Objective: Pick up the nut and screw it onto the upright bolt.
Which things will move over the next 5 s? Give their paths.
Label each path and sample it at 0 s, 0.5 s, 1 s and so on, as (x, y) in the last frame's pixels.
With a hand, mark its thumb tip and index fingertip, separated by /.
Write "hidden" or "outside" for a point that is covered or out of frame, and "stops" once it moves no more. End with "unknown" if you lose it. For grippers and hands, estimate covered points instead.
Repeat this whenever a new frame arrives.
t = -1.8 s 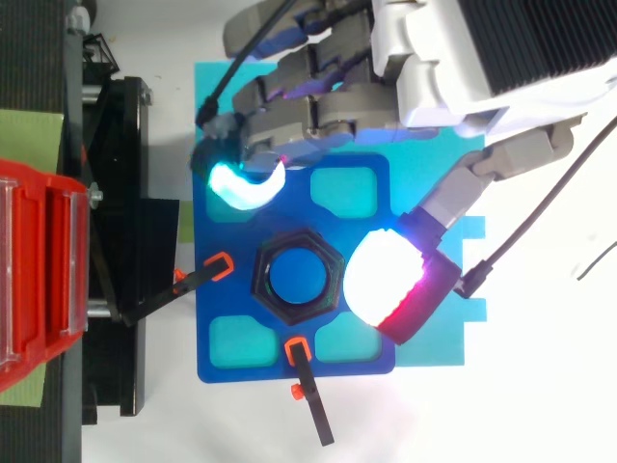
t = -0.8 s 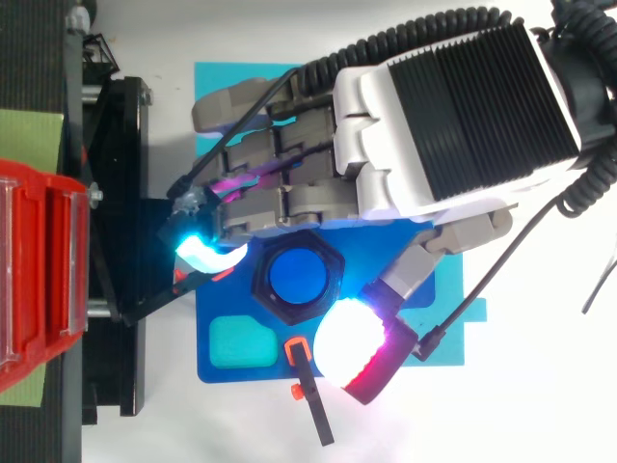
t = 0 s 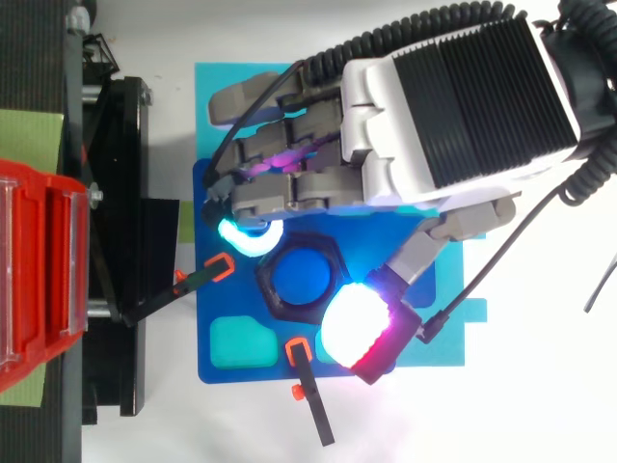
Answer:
five-fingered robot hand: (342, 346)/(245, 239) (347, 312)/(283, 214) (360, 287)/(270, 185) (345, 336)/(199, 224) (341, 365)/(173, 255) (343, 381)/(177, 281) (345, 396)/(181, 306) (348, 396)/(192, 305) (351, 390)/(211, 295) (358, 372)/(238, 277) (367, 347)/(269, 255)

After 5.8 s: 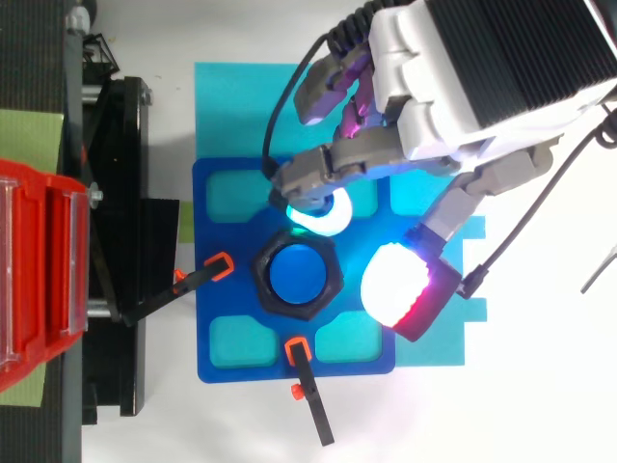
five-fingered robot hand: (382, 307)/(318, 219) (376, 327)/(277, 223) (357, 372)/(214, 260) (334, 415)/(165, 311) (337, 404)/(186, 306) (345, 377)/(214, 278) (352, 349)/(242, 250) (356, 325)/(260, 226) (348, 317)/(239, 218) (340, 309)/(218, 210) (327, 315)/(203, 216)

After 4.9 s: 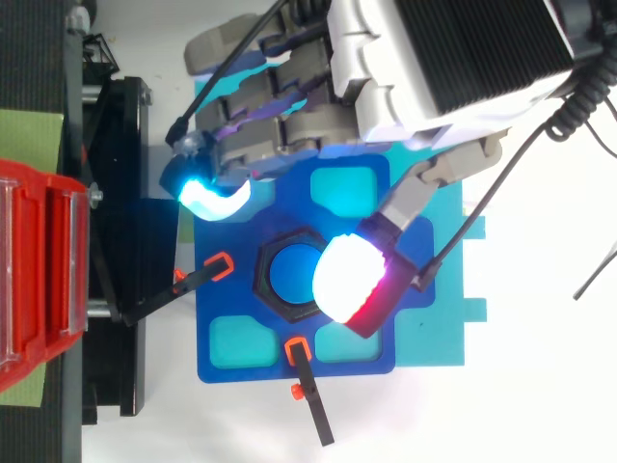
five-fingered robot hand: (334, 302)/(202, 204) (316, 347)/(215, 245) (315, 349)/(236, 246) (329, 316)/(258, 225) (337, 287)/(285, 197) (324, 318)/(200, 211) (307, 380)/(191, 276) (308, 378)/(215, 275) (316, 349)/(232, 248) (329, 327)/(261, 228) (337, 316)/(275, 219)

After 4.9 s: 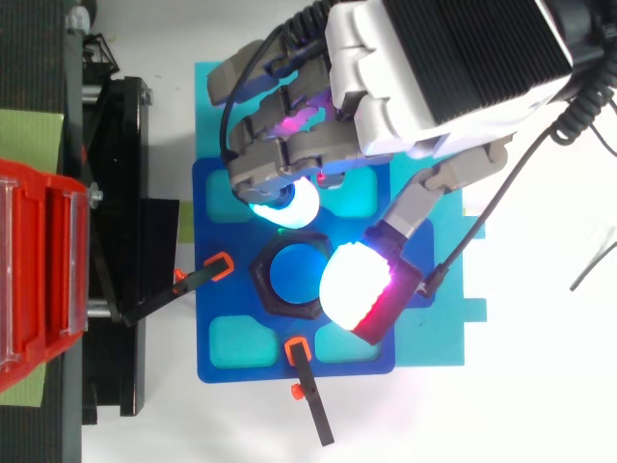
five-fingered robot hand: (339, 310)/(284, 212) (329, 342)/(238, 245) (318, 374)/(191, 278) (311, 399)/(157, 304) (317, 391)/(176, 299) (322, 382)/(198, 290) (328, 370)/(219, 279) (340, 344)/(238, 254) (351, 318)/(264, 229) (360, 301)/(294, 210) (359, 308)/(275, 212)

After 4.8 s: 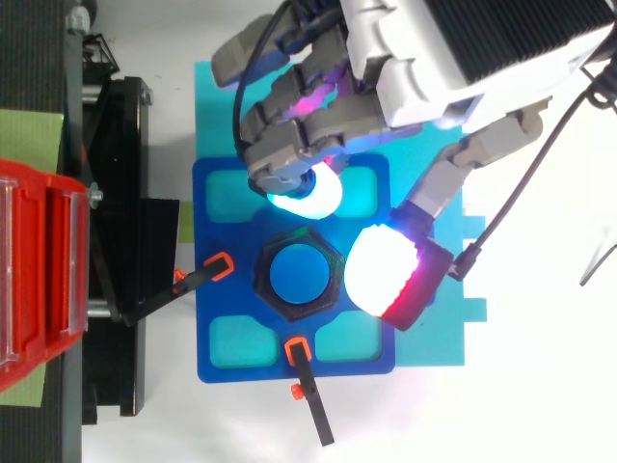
five-fingered robot hand: (365, 295)/(305, 202) (349, 326)/(229, 229) (336, 373)/(179, 280) (341, 369)/(194, 282) (343, 355)/(209, 266) (348, 332)/(236, 244) (354, 310)/(263, 223) (363, 287)/(284, 206) (368, 281)/(267, 192) (347, 335)/(212, 247) (341, 357)/(210, 272)

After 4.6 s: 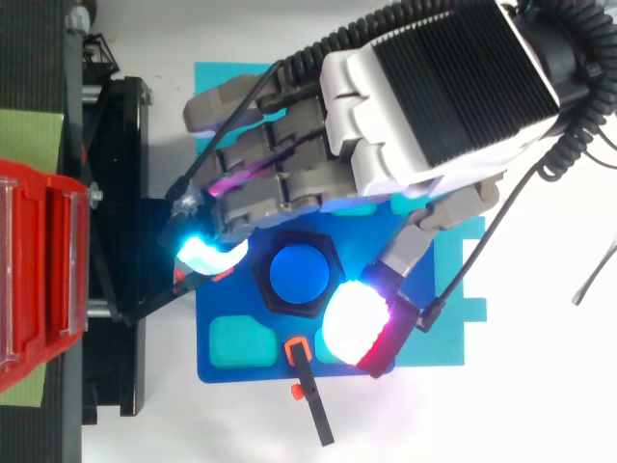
five-fingered robot hand: (342, 346)/(201, 258) (340, 360)/(212, 275) (345, 340)/(232, 254) (349, 320)/(252, 234) (355, 301)/(276, 216) (357, 293)/(285, 212) (350, 310)/(235, 214) (330, 353)/(201, 255) (323, 375)/(207, 277) (328, 351)/(231, 255) (336, 317)/(258, 225)

